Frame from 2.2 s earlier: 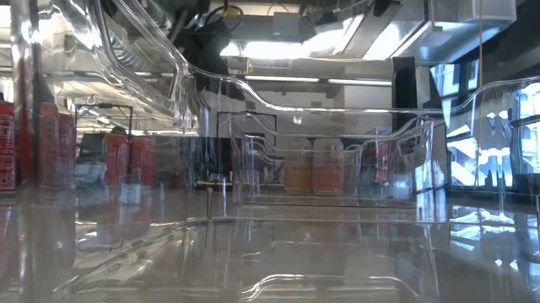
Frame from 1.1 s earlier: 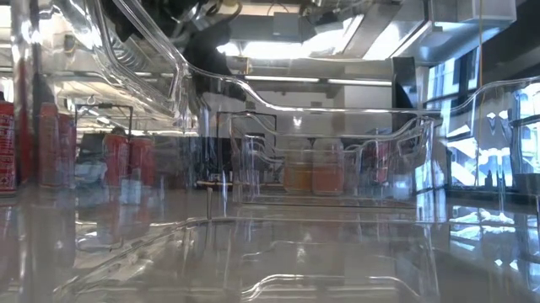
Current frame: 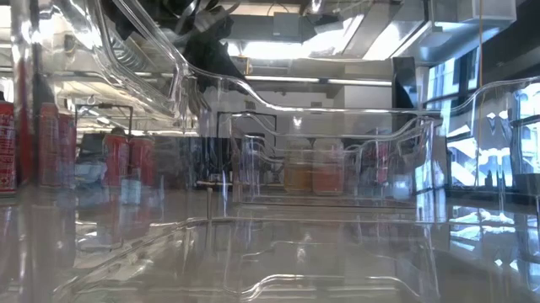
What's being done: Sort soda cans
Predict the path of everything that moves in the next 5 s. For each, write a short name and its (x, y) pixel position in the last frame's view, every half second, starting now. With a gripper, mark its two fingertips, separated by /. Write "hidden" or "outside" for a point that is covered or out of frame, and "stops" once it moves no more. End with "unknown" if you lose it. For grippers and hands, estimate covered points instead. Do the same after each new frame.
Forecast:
orange juice bottle: hidden hidden hidden hidden hidden hidden (481, 13) (352, 55) (307, 90) (309, 118) (310, 146)
robot's left gripper: (252, 94)/(252, 94) (252, 94)/(252, 94) (252, 94)/(252, 94) (252, 94)/(252, 93) (252, 94)/(252, 93) (252, 93)/(253, 93) (254, 92)/(254, 91) (248, 82)/(249, 82) (234, 97)/(234, 97) stops
robot's right gripper: outside outside outside outside outside outside outside (347, 43)/(351, 45) (304, 96)/(305, 92) (311, 145)/(311, 140) (310, 152)/(310, 149)

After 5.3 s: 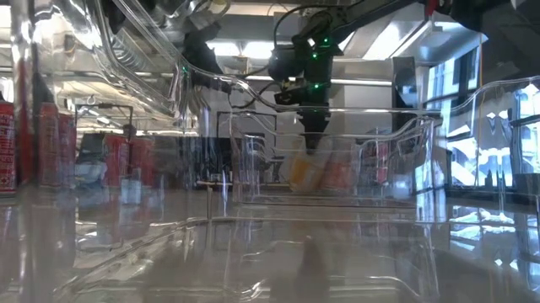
robot's right gripper: (308, 153)/(309, 151) (306, 153)/(307, 150) (309, 79)/(314, 88) outside/(383, 29) (490, 15)/(485, 45) outside outside outside outside outside outside

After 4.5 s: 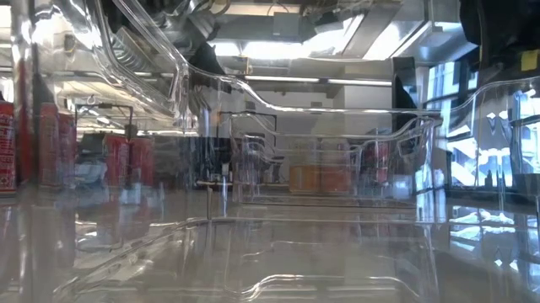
red and black soda can: hidden hidden hidden hidden (368, 108) (388, 137) (385, 149) (388, 151) stops
robot's right gripper: outside outside (513, 34)/(494, 53) (424, 34)/(412, 48) (385, 85)/(377, 90) (405, 113)/(393, 115) (401, 119)/(387, 125) (410, 100)/(394, 111) outside/(438, 25) outside outside

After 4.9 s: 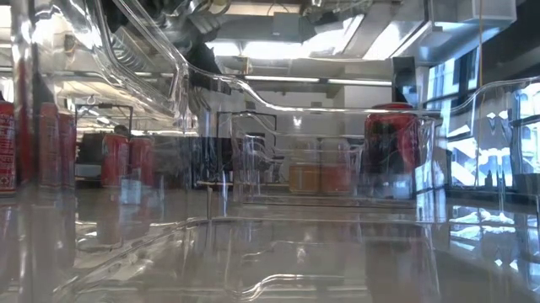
red soda can: hidden hidden hidden hidden hidden hidden (478, 34) (396, 54) (372, 94) (367, 140) (368, 157)
robot's left gripper: (234, 97)/(234, 97) (235, 94)/(235, 94) (239, 89)/(239, 89) stops
robot's right gripper: outside outside outside outside outside outside (481, 2)/(462, 19) (391, 42)/(388, 49) (365, 82)/(366, 91) (360, 123)/(360, 129) (363, 145)/(363, 151)

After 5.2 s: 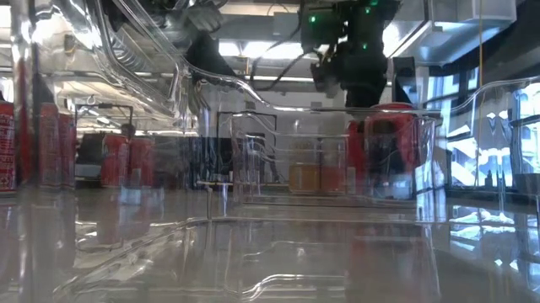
red soda can: (142, 162) (142, 162) (142, 162) (142, 162) (142, 162) (142, 162) (142, 162) (142, 162) (144, 162) (182, 132) (231, 93)
robot's left gripper: (241, 88)/(242, 88) (237, 96)/(238, 95) (192, 102)/(209, 98) (167, 109)/(187, 106) (153, 120)/(175, 121) (140, 138)/(162, 143) (137, 145)/(158, 149) (137, 151)/(155, 155) (142, 152)/(157, 155) (165, 127)/(178, 128) (219, 82)/(230, 76)
robot's right gripper: (362, 133)/(362, 141) (366, 47)/(366, 64) (331, 56)/(336, 62) (313, 68)/(320, 73) (314, 80)/(319, 83) (314, 78)/(319, 86) (315, 81)/(320, 89) (315, 81)/(320, 90) (316, 82)/(320, 90) (317, 83)/(322, 93) (337, 82)/(339, 96)

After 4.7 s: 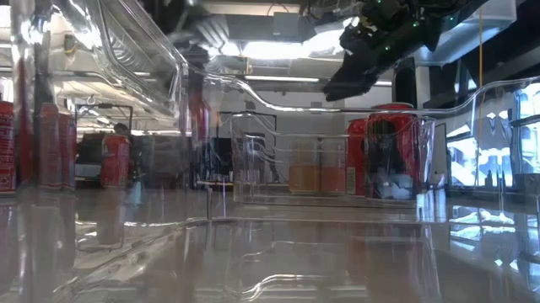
red soda can: (197, 120) (254, 75) (283, 62) (291, 121) (295, 150) (294, 156) stops
robot's left gripper: (183, 109)/(195, 107) (240, 67)/(251, 57) (265, 54)/(278, 35) (278, 96)/(291, 87) (282, 132)/(299, 126) (282, 121)/(301, 112) (240, 59)/(256, 36) (132, 19)/outside outside outside outside
robot's right gripper: (322, 91)/(326, 100) (348, 73)/(348, 90) (365, 79)/(363, 98) (360, 79)/(361, 95) (357, 77)/(358, 92) stops

